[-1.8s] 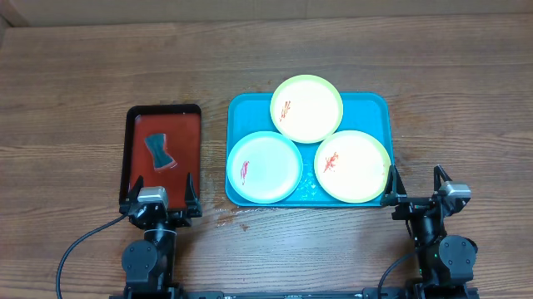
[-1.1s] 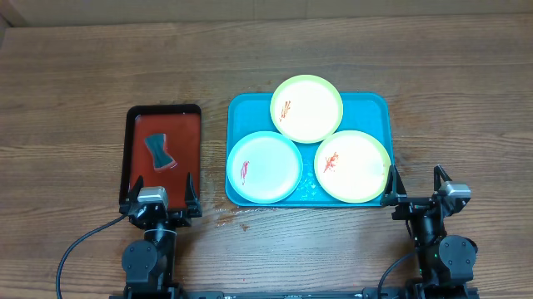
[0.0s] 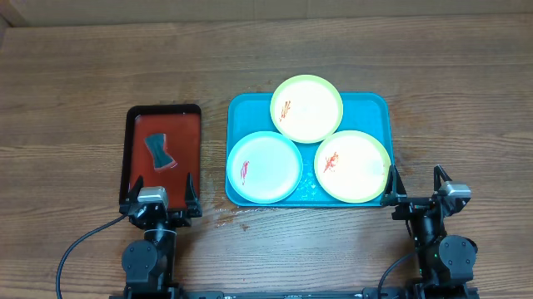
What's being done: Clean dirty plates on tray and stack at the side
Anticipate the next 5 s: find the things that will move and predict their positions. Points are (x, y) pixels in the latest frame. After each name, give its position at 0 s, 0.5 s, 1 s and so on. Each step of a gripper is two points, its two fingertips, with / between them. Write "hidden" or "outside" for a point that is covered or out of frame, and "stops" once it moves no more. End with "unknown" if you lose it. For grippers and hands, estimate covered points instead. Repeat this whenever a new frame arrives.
robot's left gripper: (143, 178)/(187, 174) (143, 178)/(187, 174) (143, 178)/(187, 174) (143, 178)/(187, 174) (143, 178)/(187, 175) (143, 178)/(187, 174) (143, 178)/(187, 174) (136, 177)/(182, 172) (95, 174)/(154, 162) (91, 178)/(160, 170) (132, 94)/(191, 112)

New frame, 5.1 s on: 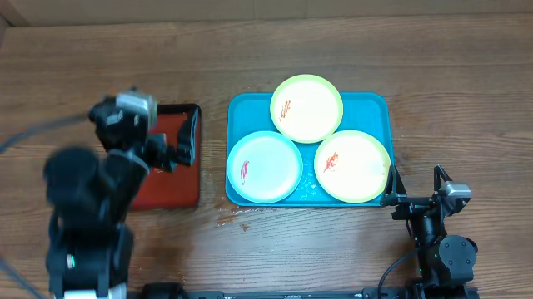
green and pink sponge: (160, 152) (160, 152) (160, 152) (160, 152) (164, 152) (158, 140) (169, 137) (190, 133) (210, 129) (262, 163) (262, 165)
robot's left gripper: (135, 93)/(190, 106) (117, 143)/(158, 121) (140, 152)/(166, 136) (146, 153)/(169, 138) (162, 152)/(163, 151) (154, 135)/(154, 135) (156, 150)/(156, 150) (174, 152)/(174, 152) (219, 123)/(219, 123) (265, 159)/(266, 159) (256, 161)/(278, 167)

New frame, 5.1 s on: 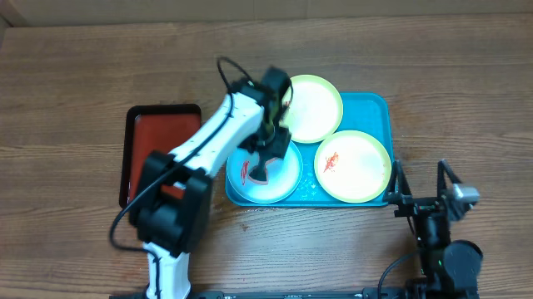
robot's left gripper: (256, 148)/(280, 154) (188, 96)/(227, 92) (186, 100)/(227, 96) (186, 102)/(227, 98) (188, 102)/(229, 97) (203, 116)/(243, 115) (237, 139)/(261, 142) (248, 154)/(268, 158) (253, 157)/(269, 161) (257, 155)/(269, 158) (259, 162)/(271, 165)
robot's right gripper: (397, 161)/(439, 161) (398, 153)/(444, 145) (330, 102)/(357, 88) (291, 140)/(318, 140) (301, 153)/(315, 152) (301, 166)/(314, 165) (302, 167)/(310, 166) stops

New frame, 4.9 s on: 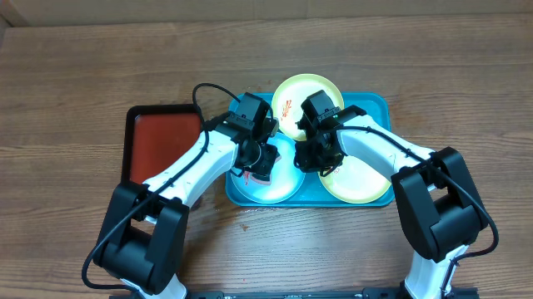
green and pink sponge: (264, 166) (264, 166) (264, 166) (263, 167) (245, 169) (263, 154) (263, 158) (259, 147) (264, 163) (260, 164) (257, 161)
robot's left gripper: (258, 162)/(271, 166) (260, 163)/(271, 165) (263, 164)/(265, 165) (263, 167)/(264, 167) (233, 164)/(233, 164) (261, 141)/(261, 141) (262, 160)/(262, 160) (249, 142)/(249, 142) (270, 168)/(270, 168) (236, 162)/(236, 162) (275, 170)/(275, 171)

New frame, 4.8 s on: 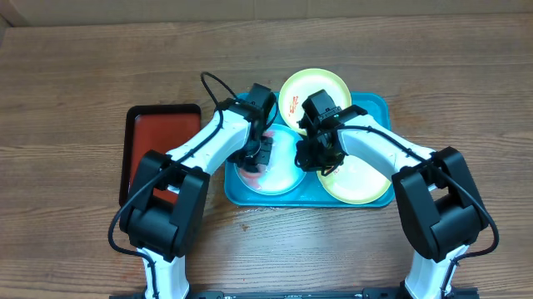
green and pink sponge: (256, 160) (260, 162) (251, 154) (222, 121) (174, 132) (162, 139) stops
light blue plate: (271, 159) (270, 157) (267, 159) (270, 162) (275, 132) (279, 121) (283, 118) (335, 97) (408, 76) (429, 98) (431, 108)
robot's left gripper: (256, 163)/(256, 163) (276, 171)/(276, 171) (239, 153)/(239, 153) (226, 111)/(226, 111) (160, 128)/(161, 128) (155, 142)/(155, 142) stops
robot's right gripper: (305, 168)/(308, 168) (305, 167)/(308, 167) (303, 167)/(305, 167) (305, 162)/(305, 162) (310, 111)/(310, 111) (294, 87)/(294, 87) (289, 103)/(289, 103) (357, 53)/(357, 53) (455, 91)/(455, 91) (463, 115)/(463, 115) (456, 119)/(473, 131)

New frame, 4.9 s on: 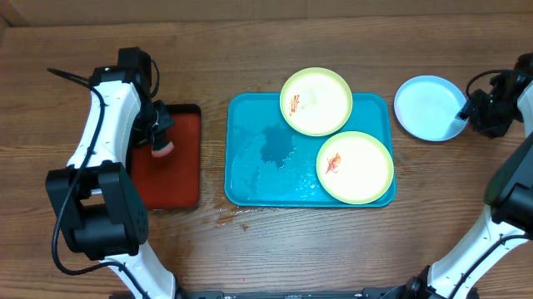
green and pink sponge: (161, 142) (164, 138) (166, 135) (166, 135) (166, 135) (201, 133) (236, 130) (272, 128) (265, 135) (262, 129) (269, 120)
yellow-green plate: (316, 101) (316, 101) (316, 101) (316, 101) (316, 101) (303, 111) (289, 120) (276, 130) stops
robot's left gripper: (156, 141)/(156, 141) (160, 134)/(160, 134) (164, 132)/(164, 132) (164, 132)/(164, 132) (164, 132)/(165, 132) (183, 124)/(183, 124) (243, 115)/(243, 115) (271, 124)/(271, 124) (255, 135)/(255, 135) (264, 111)/(265, 111) (275, 125)/(276, 125)
robot's right gripper: (457, 117)/(473, 128) (428, 71)/(445, 80) (338, 97)/(357, 96) (350, 99)/(359, 100) (347, 105)/(353, 105) (343, 104)/(343, 104) (311, 128)/(311, 128) stops

